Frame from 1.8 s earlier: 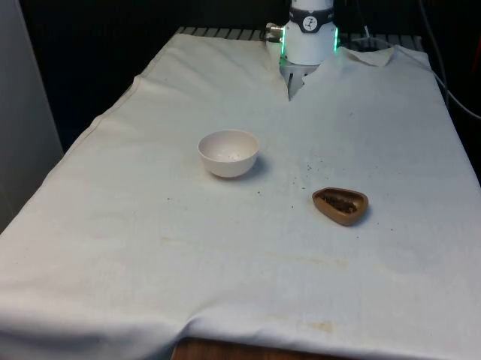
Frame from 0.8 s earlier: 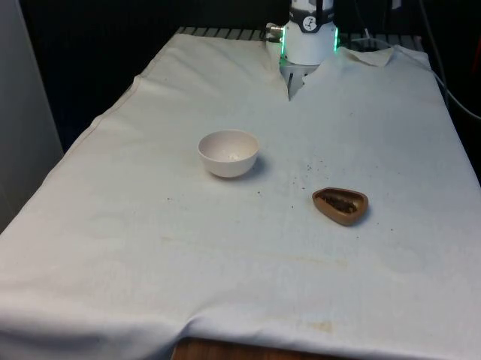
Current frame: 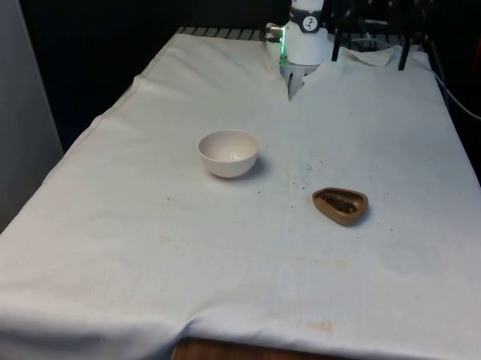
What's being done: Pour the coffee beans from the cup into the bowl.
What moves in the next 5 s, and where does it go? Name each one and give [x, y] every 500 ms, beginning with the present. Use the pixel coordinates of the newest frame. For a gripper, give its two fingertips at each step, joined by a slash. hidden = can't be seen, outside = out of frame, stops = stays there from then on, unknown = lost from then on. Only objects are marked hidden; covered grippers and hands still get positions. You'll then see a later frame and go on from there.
black two-finger gripper: [334, 61]/[401, 70] [336, 79]/[402, 93] [336, 100]/[398, 117] [334, 112]/[395, 131] [334, 129]/[394, 148] [336, 150]/[395, 167] [338, 170]/[396, 186] [339, 184]/[396, 200] [340, 190]/[396, 206] [338, 197]/[395, 215] [340, 203]/[390, 220]

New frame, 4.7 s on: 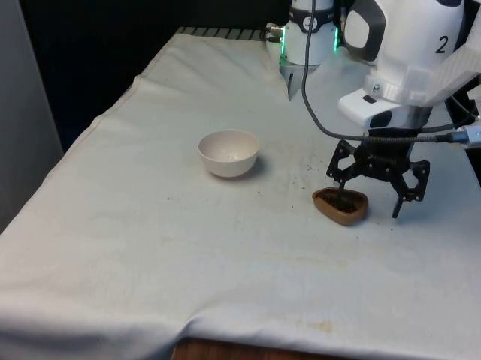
dark coffee beans: [340, 204] [340, 204] [341, 205] [347, 201] [349, 200] [349, 200] [346, 204] stops
black two-finger gripper: [337, 200]/[394, 218] [341, 206]/[388, 222] [350, 211]/[372, 222] [354, 212]/[365, 221] [355, 212]/[365, 221] [355, 212]/[365, 221] [350, 211]/[373, 223] [341, 207]/[387, 223] [340, 203]/[396, 220] stops

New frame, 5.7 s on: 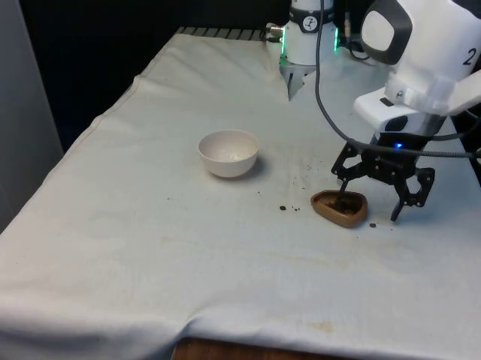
brown wooden cup: [340, 209] [340, 209] [339, 205] [339, 189] [336, 168] [329, 148] [320, 130] [310, 115] [295, 106] [281, 101] [270, 99]
dark coffee beans: [344, 207] [344, 207] [343, 205] [343, 189] [340, 169] [333, 148] [324, 130] [314, 115] [299, 107] [285, 100] [273, 98]
black two-finger gripper: [337, 200]/[392, 220] [350, 210]/[374, 219] [357, 213]/[367, 218] [359, 199]/[367, 204] [356, 178]/[364, 183] [350, 157]/[358, 162] [340, 139]/[349, 144] [330, 123]/[338, 129] [315, 114]/[323, 120] [301, 107]/[308, 112] [290, 103]/[297, 108]

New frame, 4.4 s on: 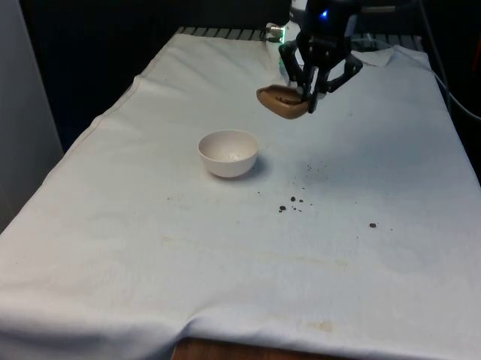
brown wooden cup: [283, 101] [271, 98] [265, 101] [261, 104] [259, 109] [251, 113] [242, 120] [239, 126] [239, 126] [238, 123] [238, 121]
dark coffee beans: [287, 101] [275, 97] [266, 99] [262, 102] [259, 106] [250, 110] [241, 117] [237, 122] [236, 122] [235, 119] hidden
black two-finger gripper: [303, 108]/[310, 113] [292, 103]/[299, 108] [283, 103]/[291, 108] [280, 105]/[287, 109] [277, 108]/[285, 111] [269, 110]/[277, 112] [260, 116]/[268, 117] [256, 120]/[263, 121] [254, 118]/[261, 118] [253, 113]/[260, 112] [252, 109]/[258, 106]

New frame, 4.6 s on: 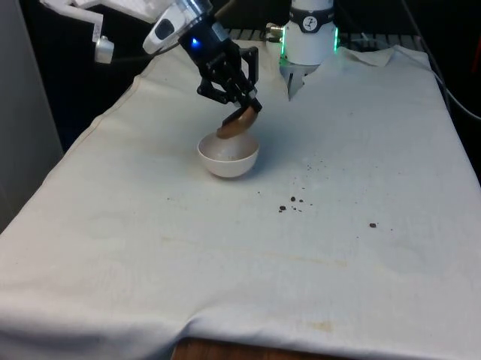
brown wooden cup: [238, 122] [238, 121] [239, 119] [240, 117] [244, 110] [243, 103] [240, 95] [234, 89] [232, 83] [234, 79] [235, 76]
black two-finger gripper: [253, 112]/[259, 110] [251, 108]/[258, 105] [250, 104]/[257, 101] [250, 99]/[257, 95] [253, 91]/[259, 87] [251, 83]/[257, 78] [247, 74]/[252, 69] [239, 67]/[244, 61] [235, 61]/[240, 55] [236, 57]/[241, 50] [236, 54]/[240, 47]

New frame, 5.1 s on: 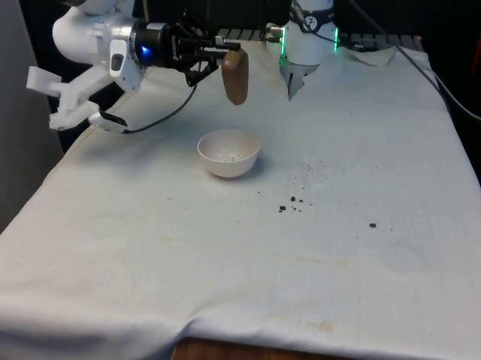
brown wooden cup: [235, 76] [233, 68] [233, 60] [233, 52] [232, 44] [233, 41] [233, 40] [234, 41] [234, 41] [238, 43] [242, 44]
dark coffee beans: hidden hidden hidden hidden hidden hidden [233, 78] [228, 156] stops
black two-finger gripper: [236, 54]/[240, 47] [233, 46]/[237, 38] [231, 38]/[234, 30] [230, 29]/[232, 21] [228, 21]/[229, 13] [228, 18]/[230, 10] [228, 16]/[230, 9] [229, 18]/[231, 11] [229, 18]/[231, 11] [235, 19]/[236, 12] [240, 20]/[242, 13]

